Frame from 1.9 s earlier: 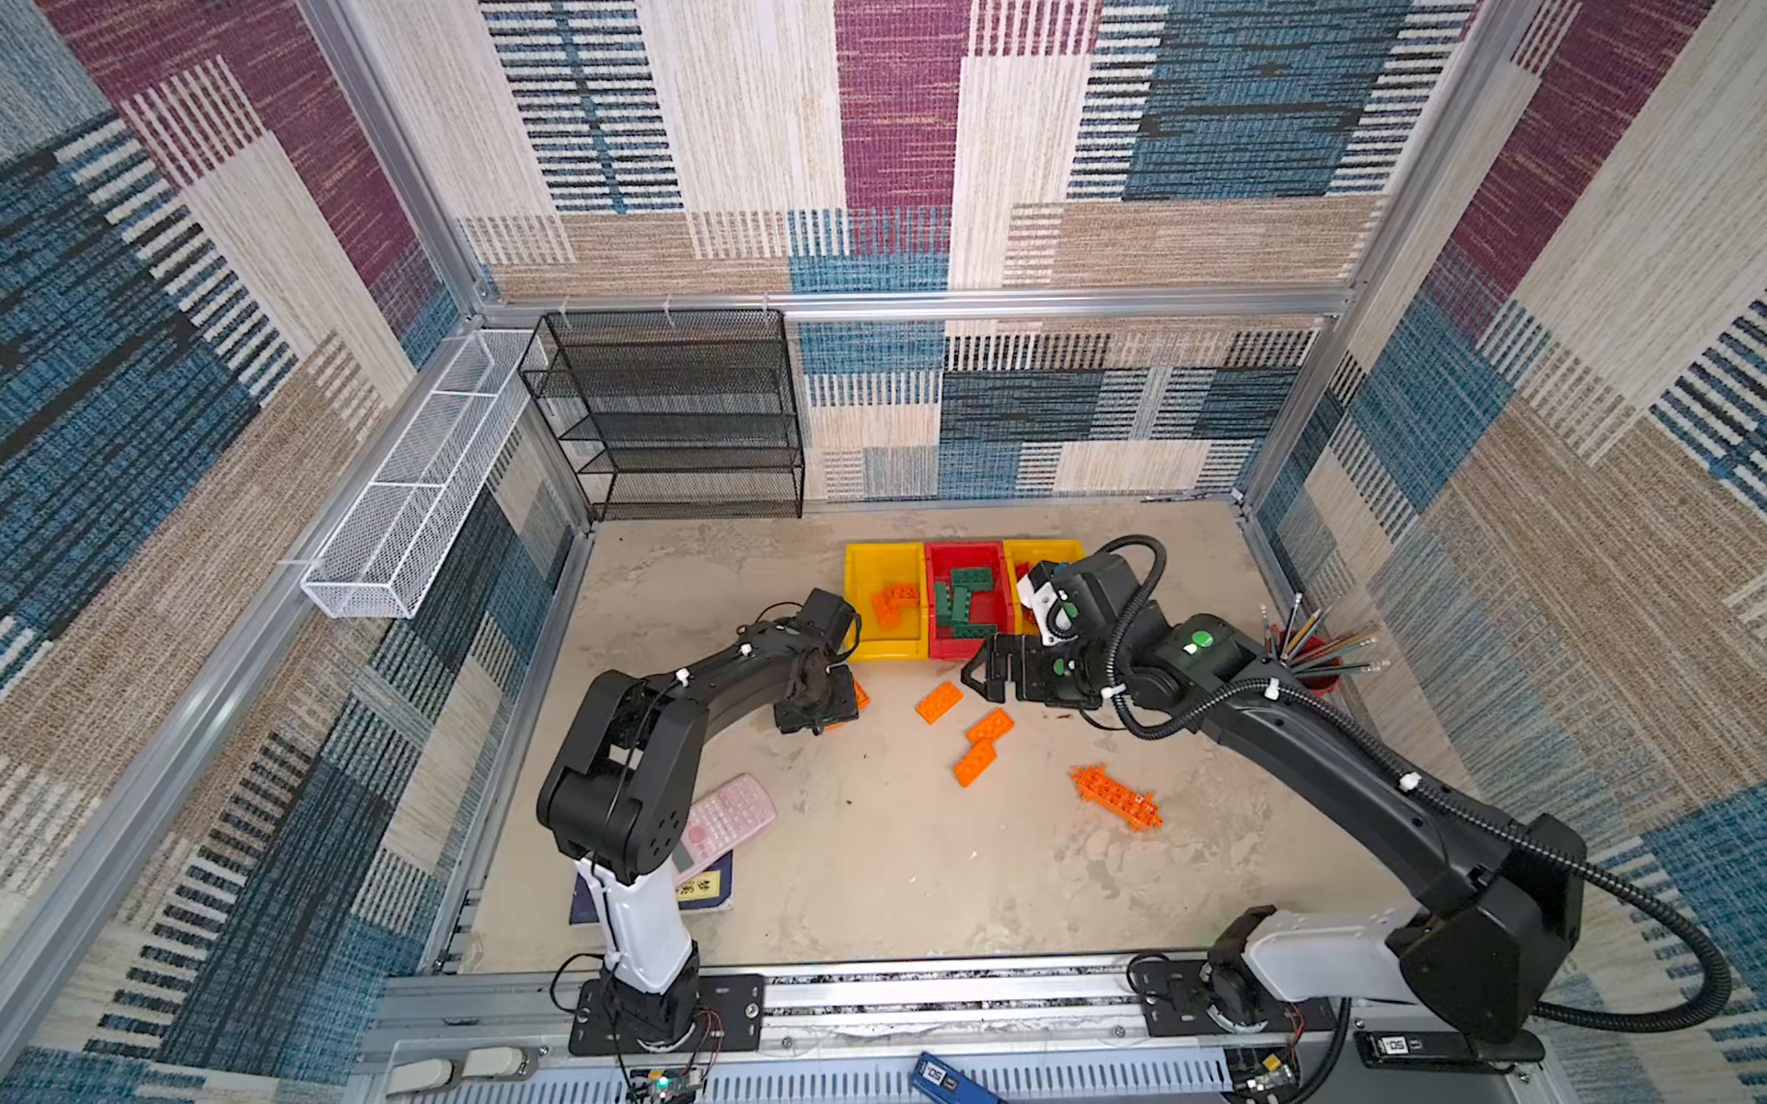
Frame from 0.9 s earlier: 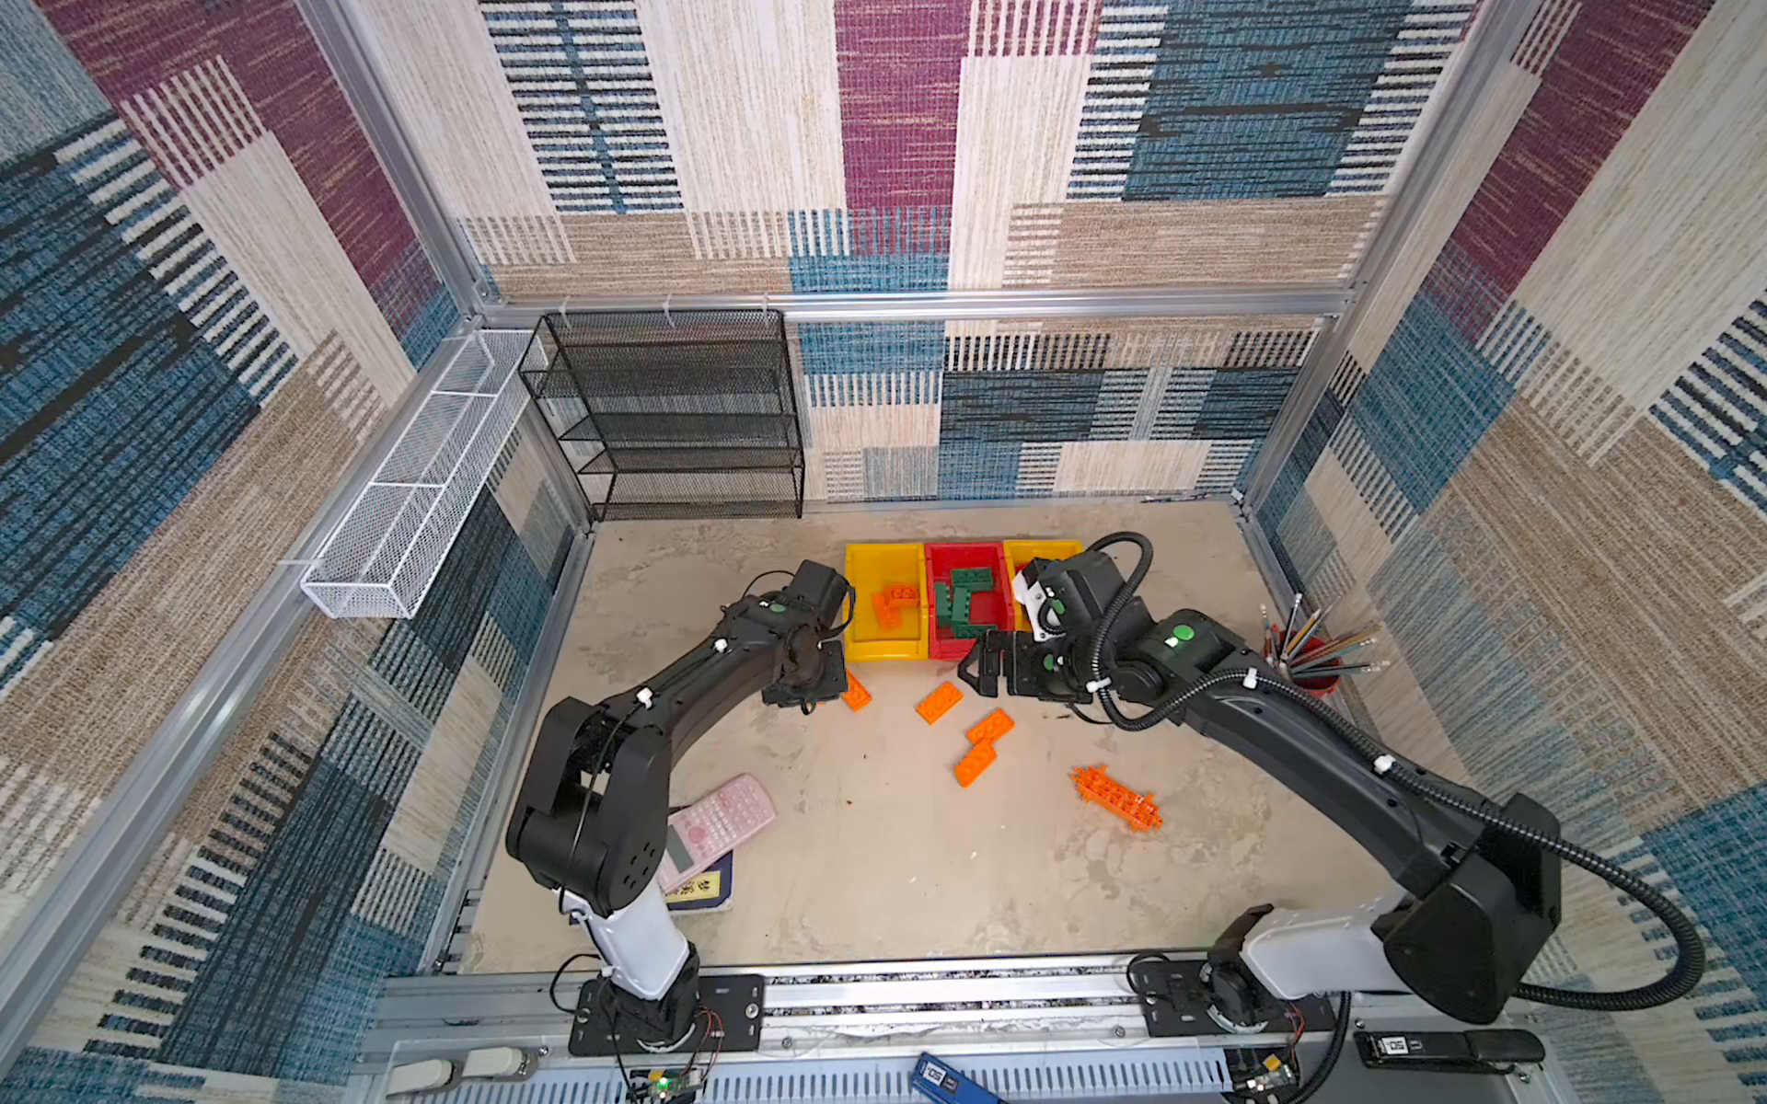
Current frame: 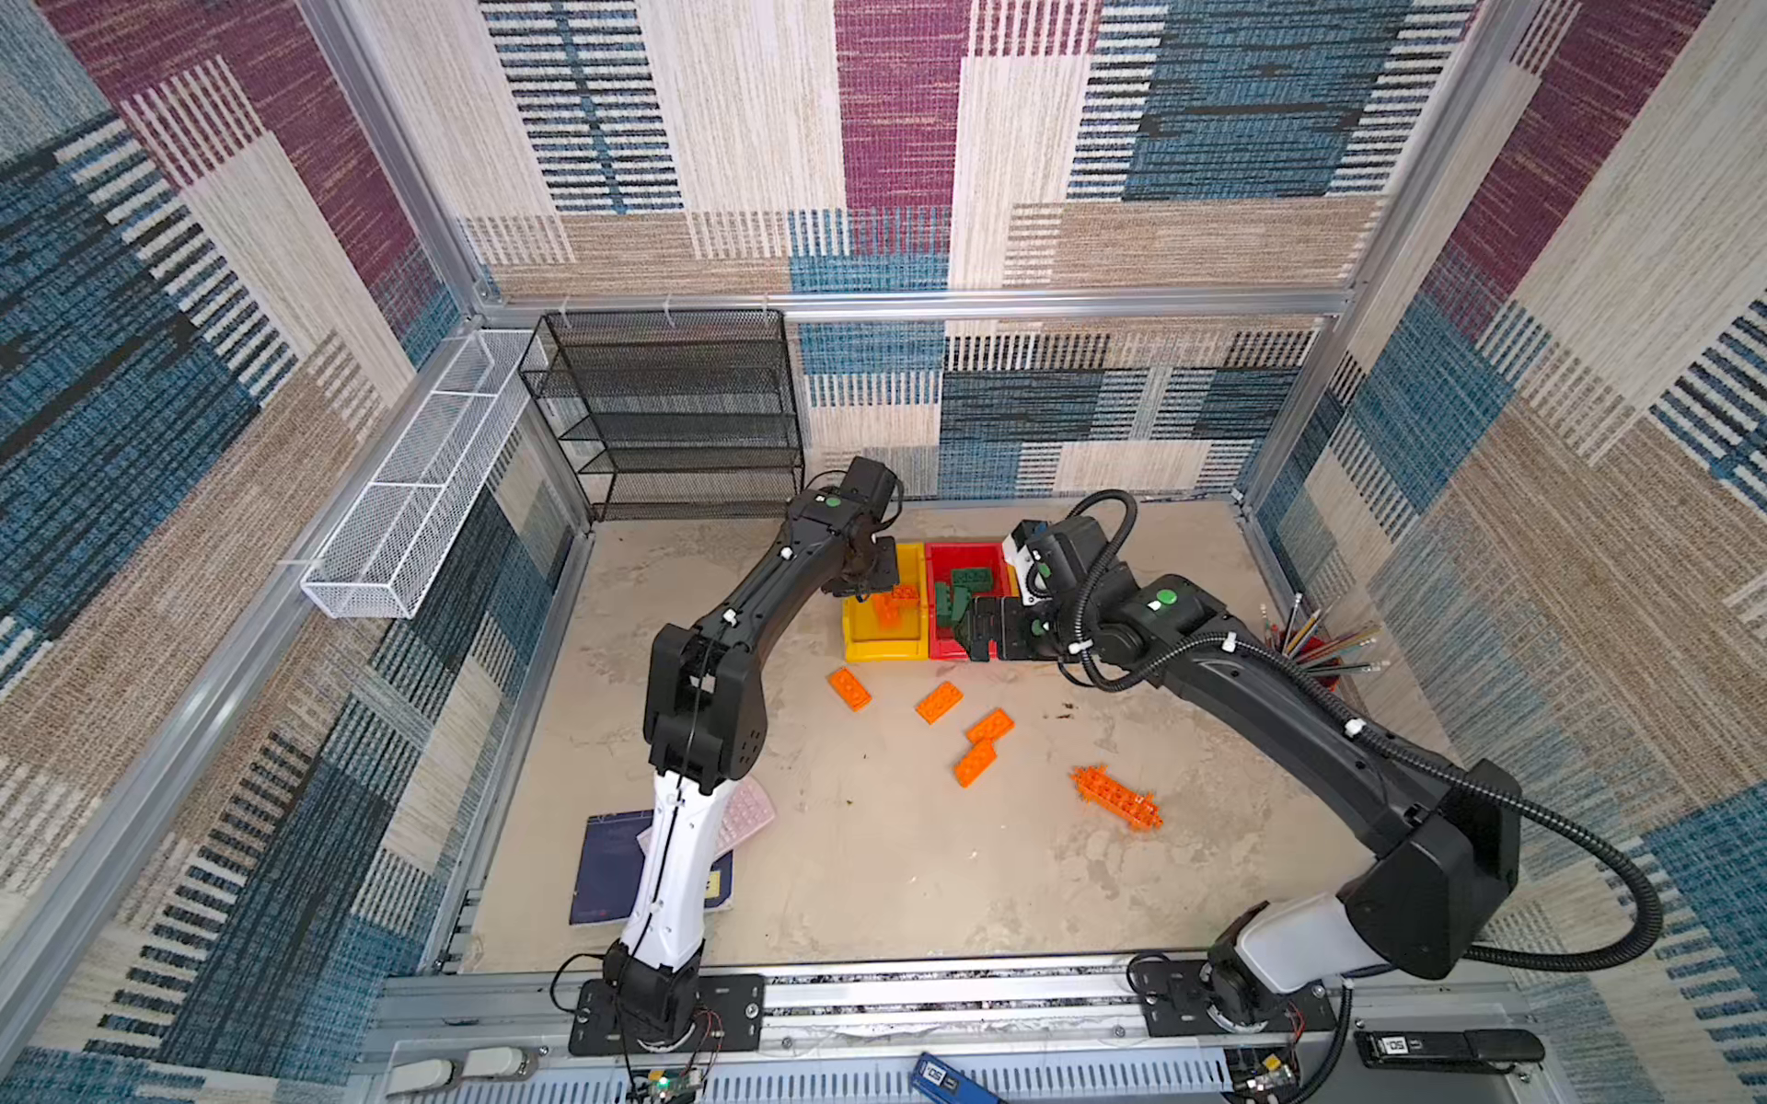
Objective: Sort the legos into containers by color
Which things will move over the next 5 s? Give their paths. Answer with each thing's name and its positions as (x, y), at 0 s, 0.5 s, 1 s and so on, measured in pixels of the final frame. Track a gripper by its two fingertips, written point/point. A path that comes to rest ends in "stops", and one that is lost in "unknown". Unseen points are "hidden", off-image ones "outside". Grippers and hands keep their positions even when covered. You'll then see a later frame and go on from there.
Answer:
orange lego brick: (848, 687) (848, 687) (848, 687) (848, 687) (848, 687) (835, 700) (822, 702) (860, 628) (872, 610) hidden hidden
left gripper: (864, 604)/(886, 593) (856, 607)/(889, 591) (846, 648)/(882, 627) (837, 688)/(874, 663) (831, 710)/(866, 686) (824, 713)/(850, 696) (814, 711)/(838, 699) (847, 632)/(872, 619) (865, 602)/(901, 588) (877, 642)/(914, 629) (894, 692)/(929, 678)
right gripper: (958, 643)/(977, 602) (969, 638)/(983, 593) (983, 651)/(1000, 607) (997, 665)/(1017, 621) (1005, 673)/(1027, 629) (1001, 677)/(1023, 635) (997, 677)/(1020, 635) (997, 667)/(1019, 624) (997, 661)/(1019, 617) (1009, 676)/(1034, 633) (1025, 694)/(1054, 653)

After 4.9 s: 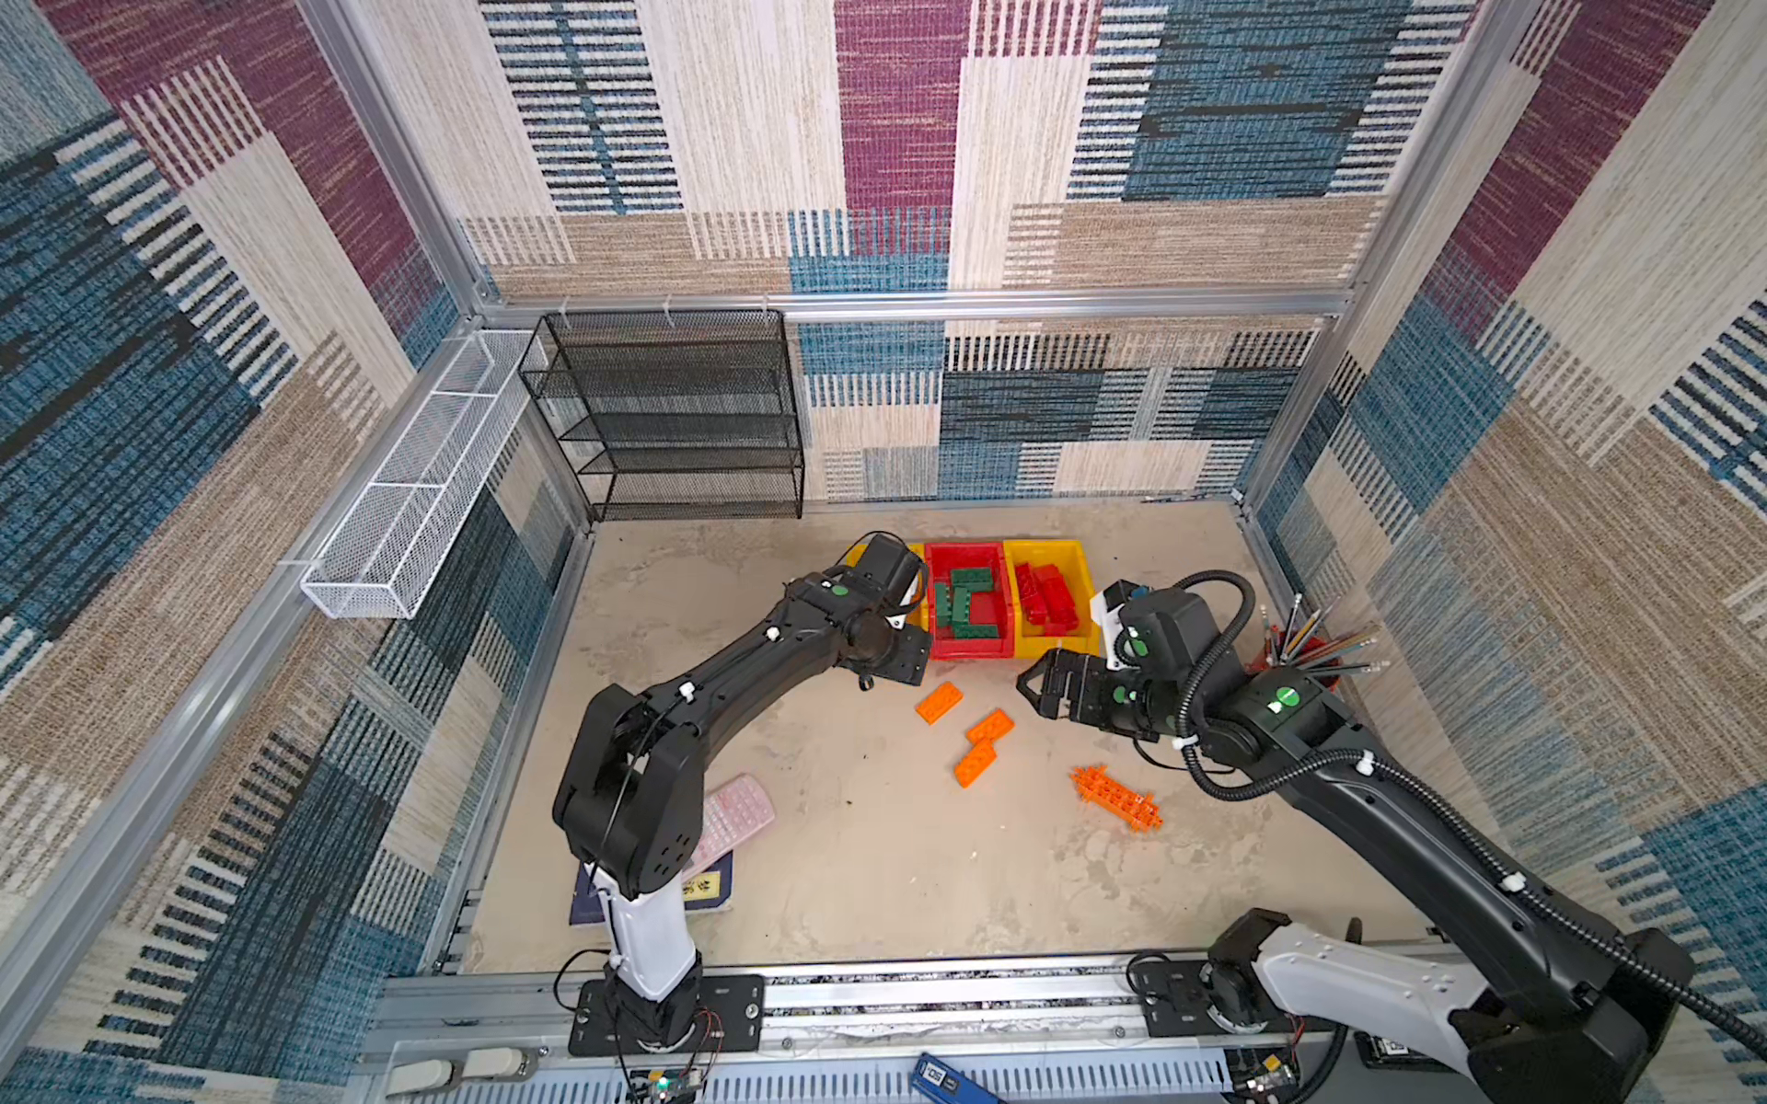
orange lego brick: (939, 701) hidden hidden hidden hidden hidden (876, 600) (873, 593) hidden (873, 593) (873, 593)
left gripper: (886, 684)/(922, 673) (925, 720)/(955, 696) (927, 720)/(955, 697) (930, 720)/(955, 698) (908, 689)/(930, 668) (875, 624)/(898, 608) (870, 600)/(898, 589) (879, 631)/(908, 612) (913, 719)/(939, 688) (948, 769)/(974, 738) (957, 774)/(981, 748)
right gripper: (1022, 693)/(1049, 651) (1041, 698)/(1074, 660) (1045, 698)/(1078, 660) (1048, 698)/(1082, 660) (1043, 694)/(1077, 652) (1035, 682)/(1064, 640) (1021, 666)/(1046, 624) (1012, 668)/(1033, 626) (1033, 703)/(1054, 659) (1060, 726)/(1084, 682) (1074, 732)/(1101, 690)

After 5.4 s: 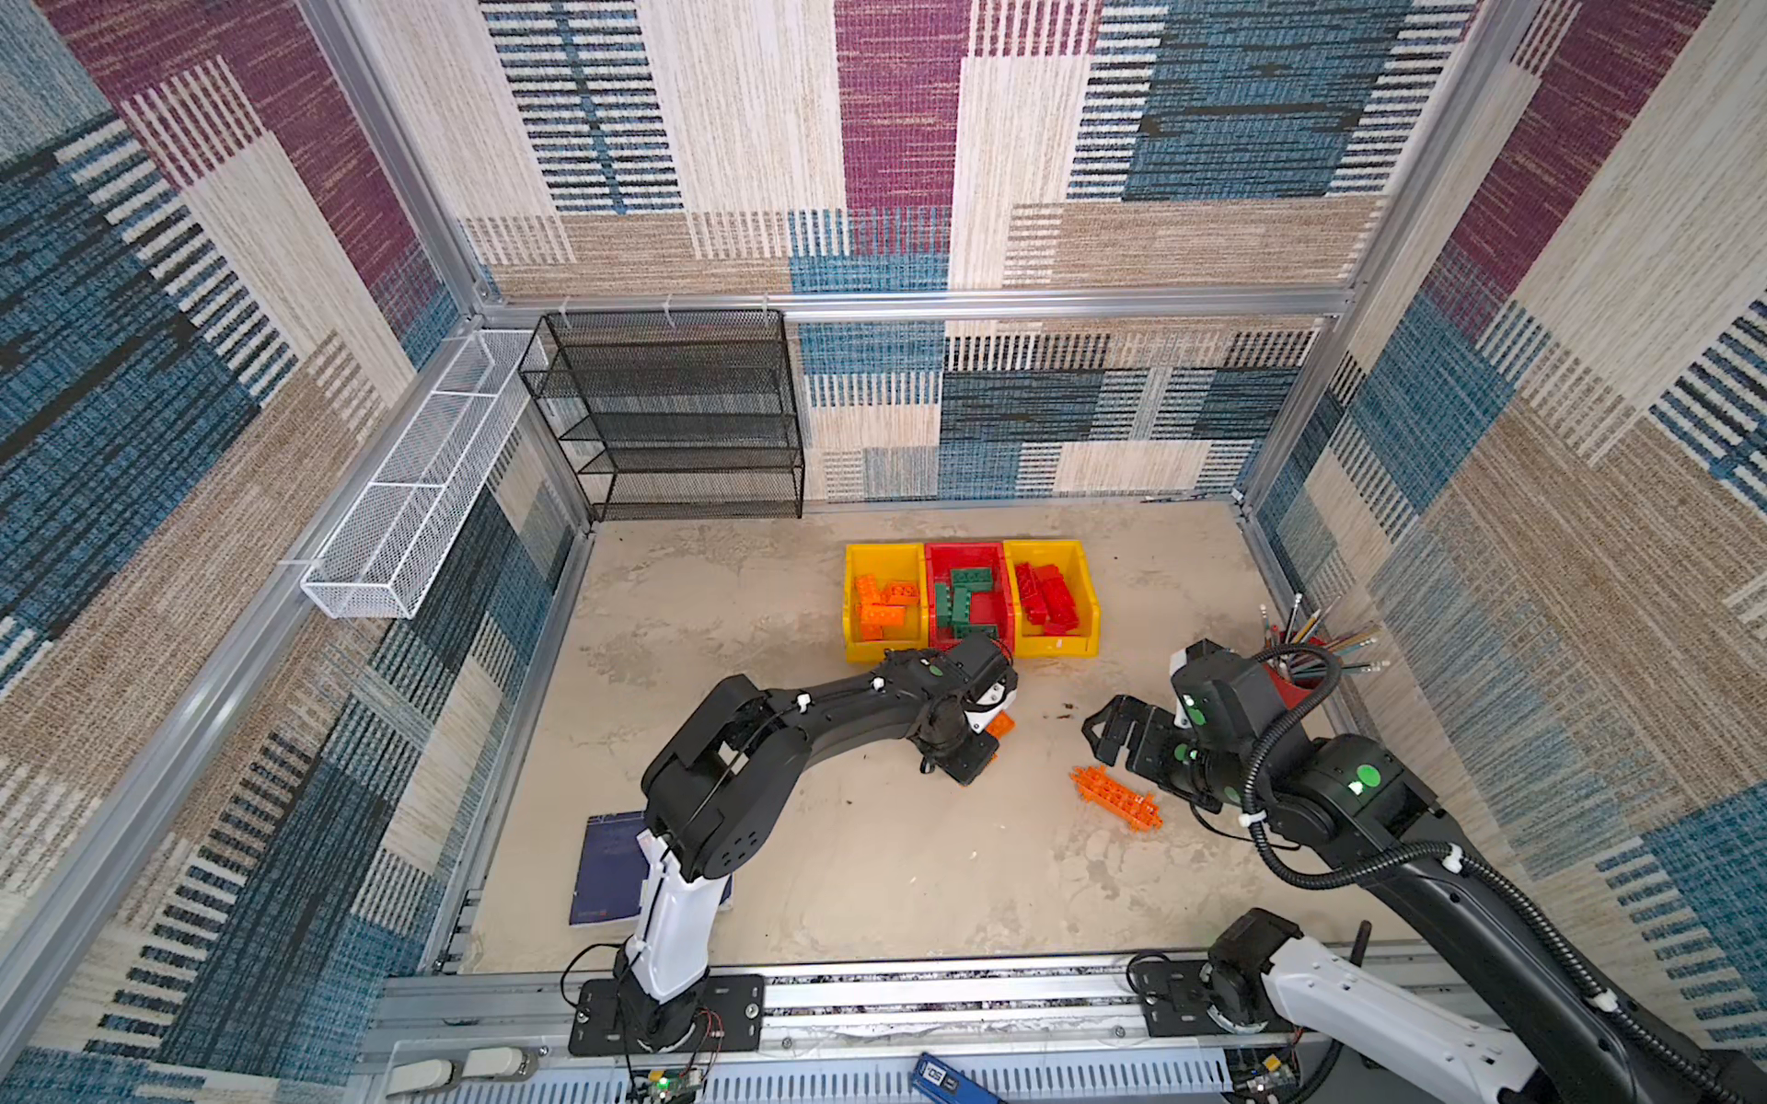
orange lego brick: (988, 726) (988, 726) (988, 726) (988, 726) (988, 726) (988, 726) hidden hidden hidden hidden (875, 596)
left gripper: (964, 778)/(986, 756) (948, 754)/(970, 733) (883, 635)/(903, 615) (883, 624)/(905, 603) (883, 612)/(908, 590) (948, 699)/(973, 666) (984, 759)/(1013, 728) (986, 758)/(1011, 734) (973, 735)/(994, 713) (894, 640)/(914, 621) (870, 596)/(892, 582)
right gripper: (1085, 737)/(1115, 696) (1073, 717)/(1100, 678) (1052, 701)/(1077, 660) (1051, 688)/(1076, 646) (1049, 676)/(1074, 632) (1071, 691)/(1093, 647) (1096, 707)/(1129, 665) (1114, 718)/(1148, 677) (1104, 712)/(1139, 673) (1077, 682)/(1104, 640) (1035, 651)/(1055, 607)

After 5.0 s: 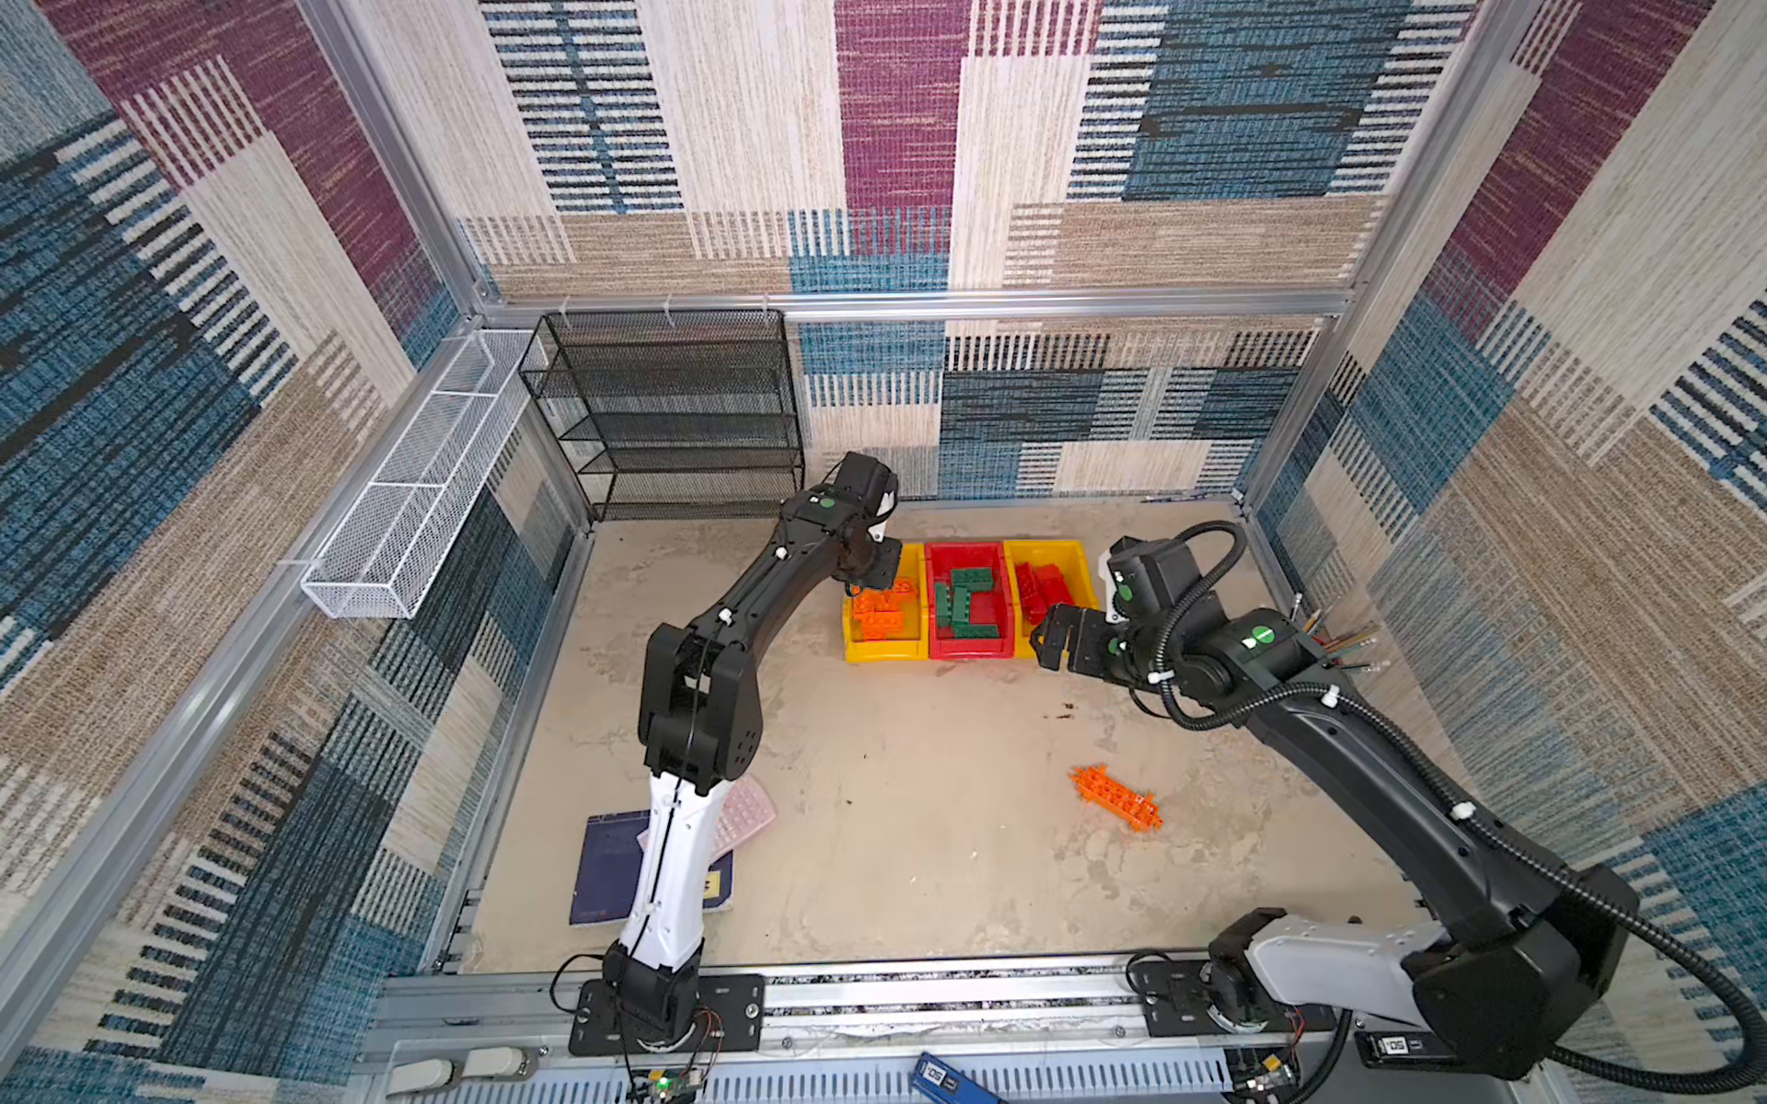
long orange lego piece: (1118, 798) (1118, 798) (1118, 798) (1115, 798) (1108, 798) (1105, 798) (1107, 798) (1091, 828) (1074, 858) (1046, 820) (908, 640)
left gripper: (870, 596)/(892, 582) (859, 602)/(889, 588) (881, 606)/(887, 570) (858, 639)/(860, 597) (832, 670)/(836, 622) (814, 697)/(822, 645) (798, 734)/(812, 679) (790, 747)/(803, 689) (781, 759)/(795, 698) (784, 751)/(795, 690) (768, 759)/(770, 696)
right gripper: (1035, 651)/(1055, 607) (1030, 662)/(1044, 613) (1047, 737)/(1051, 687) (1057, 788)/(1060, 738) (1033, 779)/(1036, 729) (1019, 771)/(1021, 719) (1055, 787)/(1055, 737) (1051, 820)/(1075, 791) (1046, 853)/(1096, 845) (1030, 811)/(1066, 809) (894, 638)/(928, 635)

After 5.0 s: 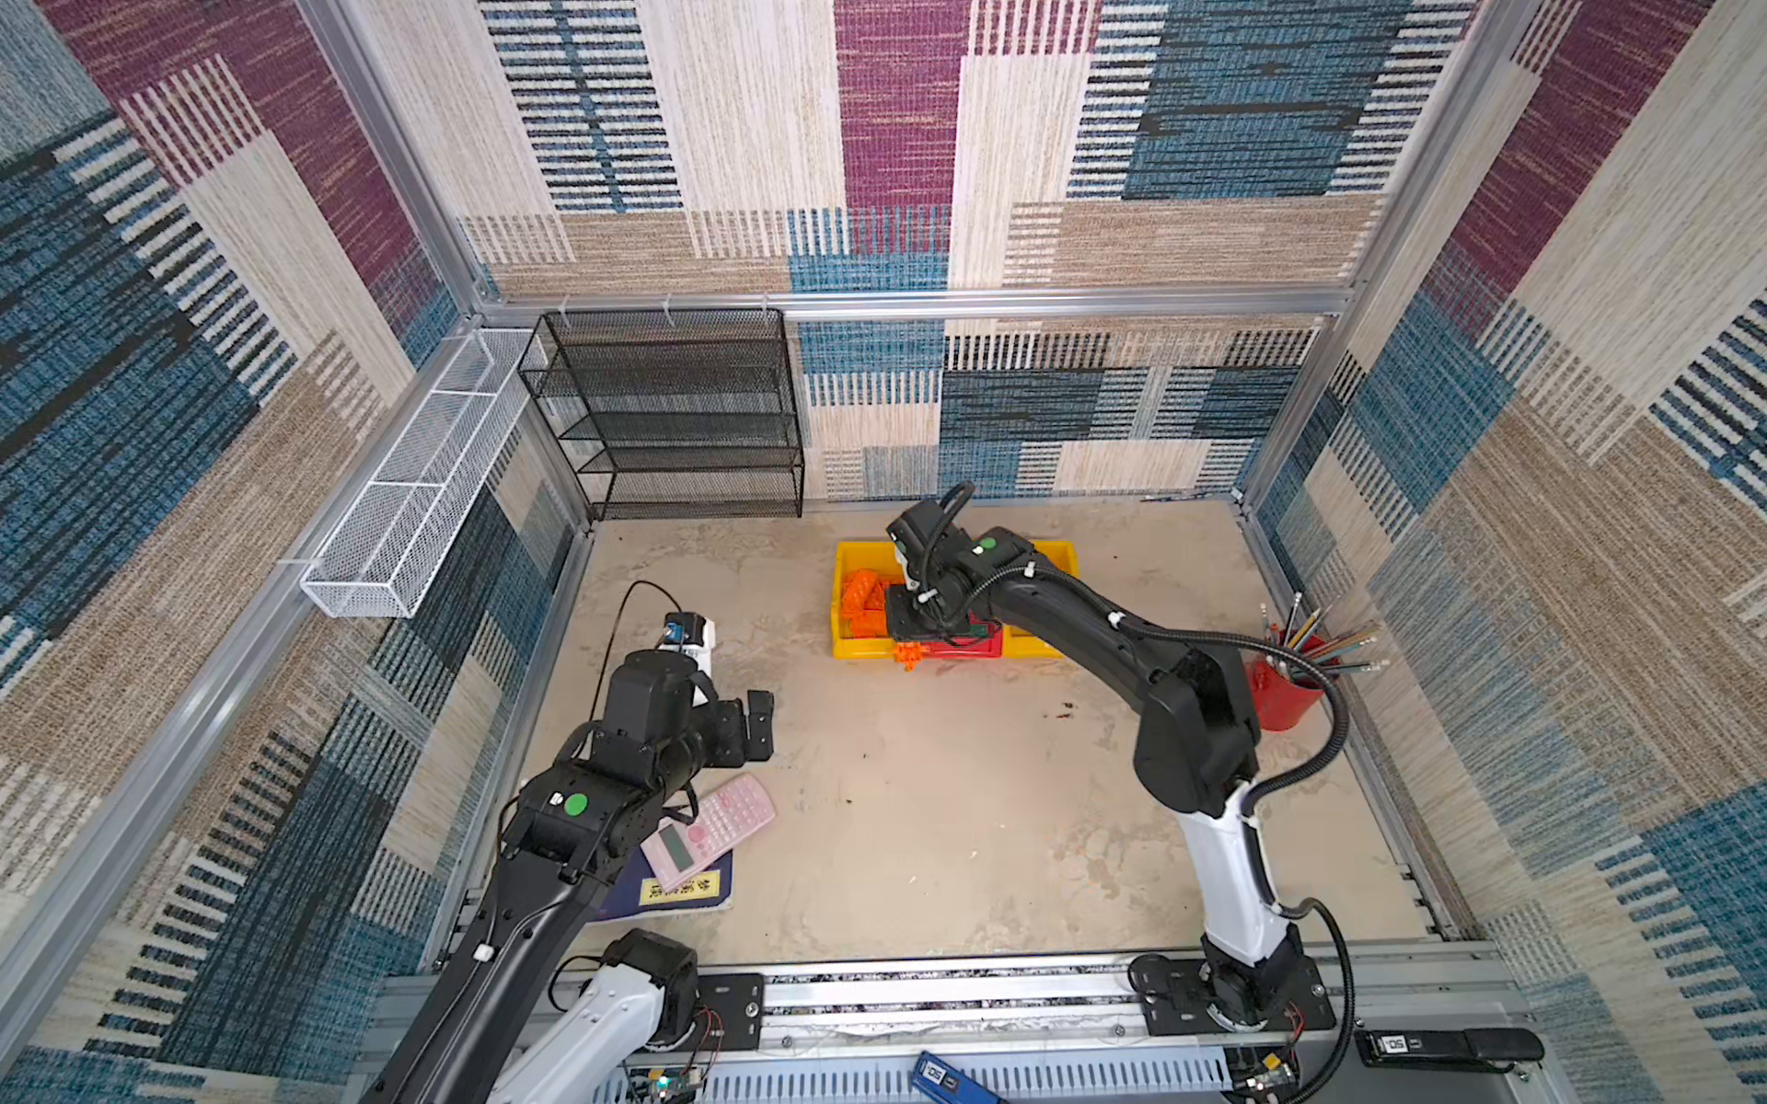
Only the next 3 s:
long orange lego piece: (908, 640) (907, 619) (906, 602) stops
left gripper: (768, 759)/(770, 696) (749, 750)/(743, 689) (731, 741)/(716, 684) (720, 736)/(701, 681) (730, 728)/(715, 673) (738, 712)/(729, 657) (740, 709)/(732, 654)
right gripper: (894, 638)/(928, 635) (887, 588)/(923, 587) (917, 586)/(944, 575) (1074, 730)/(1063, 673) (1129, 722)/(1140, 659) (1129, 702)/(1138, 641) (1129, 696)/(1138, 635)

